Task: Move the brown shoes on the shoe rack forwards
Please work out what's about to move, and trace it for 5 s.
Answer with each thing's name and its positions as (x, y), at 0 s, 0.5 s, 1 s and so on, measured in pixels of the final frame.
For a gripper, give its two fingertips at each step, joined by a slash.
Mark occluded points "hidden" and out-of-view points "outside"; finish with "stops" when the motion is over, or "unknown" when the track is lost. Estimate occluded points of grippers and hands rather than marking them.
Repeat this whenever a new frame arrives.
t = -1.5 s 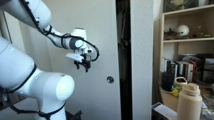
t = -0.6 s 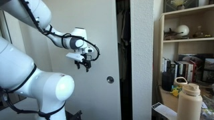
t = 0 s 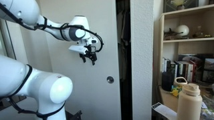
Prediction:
white sliding closet door: (84, 60) (84, 60) (84, 60) (84, 60) (84, 60) (83, 60) (78, 60) (68, 60) (58, 60) (49, 60) (45, 60)
gripper: (94, 64)/(86, 62) (106, 60)/(97, 57) (117, 59)/(105, 56) (120, 54)/(108, 53) (119, 55)/(108, 55) (117, 56)/(107, 56) (111, 56)/(101, 56) (98, 57)/(88, 56) (88, 58)/(79, 58) (96, 54)/(87, 53) (104, 58)/(95, 58)

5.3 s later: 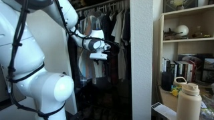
white sliding closet door: (46, 60) (49, 60) (51, 60) (52, 60) (54, 60) stops
gripper: (107, 65)/(99, 64) (112, 69)/(103, 69) (112, 69)/(103, 69) (114, 73)/(106, 74) (115, 80)/(108, 80) (116, 84)/(109, 85) (116, 84)/(110, 85) (117, 88)/(110, 89) (118, 89)/(111, 90) stops

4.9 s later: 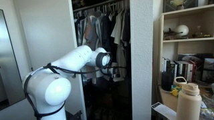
gripper: (117, 89)/(111, 91) (116, 88)/(111, 90) (114, 89)/(109, 91) (115, 92)/(110, 93) (115, 93)/(111, 95) (114, 94)/(113, 94) (114, 94)/(113, 94) (114, 94)/(113, 94) (114, 93)/(114, 93) (114, 92)/(113, 93) (113, 91)/(113, 92)

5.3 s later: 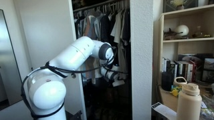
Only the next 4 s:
gripper: (113, 90)/(112, 90) (114, 89)/(114, 90) (116, 91)/(115, 91) (117, 93)/(116, 93) (121, 96)/(121, 96) (123, 94)/(121, 94) (124, 88)/(117, 89) (118, 89)/(110, 90) (113, 92)/(105, 93)

